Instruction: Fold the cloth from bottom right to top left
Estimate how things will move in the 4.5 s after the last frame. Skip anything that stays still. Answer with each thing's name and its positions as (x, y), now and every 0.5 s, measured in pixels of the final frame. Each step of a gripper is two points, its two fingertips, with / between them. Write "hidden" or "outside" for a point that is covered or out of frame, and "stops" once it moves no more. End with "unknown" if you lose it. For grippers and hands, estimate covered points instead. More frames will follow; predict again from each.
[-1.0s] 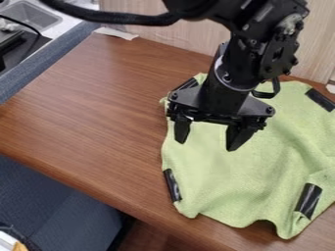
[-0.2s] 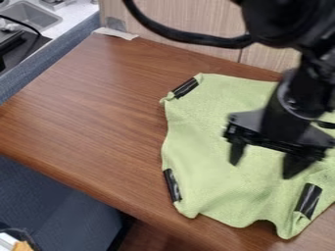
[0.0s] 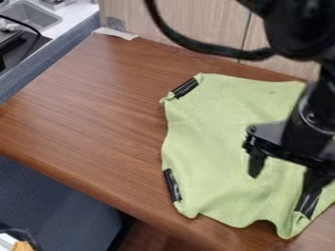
light green cloth: (253, 149) (253, 149) (253, 149) (252, 148) (249, 146) (234, 132) (221, 115) (201, 108) (187, 110) (181, 111)
black robot gripper: (253, 177)/(307, 191) (279, 206)/(331, 229) (278, 217)/(318, 235) (278, 217)/(295, 223) (282, 204)/(294, 209) (249, 139)/(261, 141) (194, 99)/(204, 99) (150, 89)/(159, 88) (131, 103)/(143, 102) (110, 106)/(140, 102)

